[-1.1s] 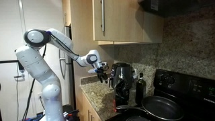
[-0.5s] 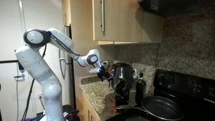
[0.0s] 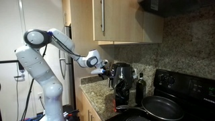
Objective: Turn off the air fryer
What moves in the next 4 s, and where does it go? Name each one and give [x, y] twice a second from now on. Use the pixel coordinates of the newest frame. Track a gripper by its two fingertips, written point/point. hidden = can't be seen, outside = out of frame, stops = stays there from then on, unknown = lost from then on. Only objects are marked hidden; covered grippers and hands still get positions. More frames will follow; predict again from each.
gripper: [110, 79]/[104, 79] [103, 76]/[96, 76] [99, 72]/[92, 72] [101, 73]/[95, 72] [105, 73]/[99, 72] [107, 74]/[102, 72] [110, 74]/[105, 71] stops

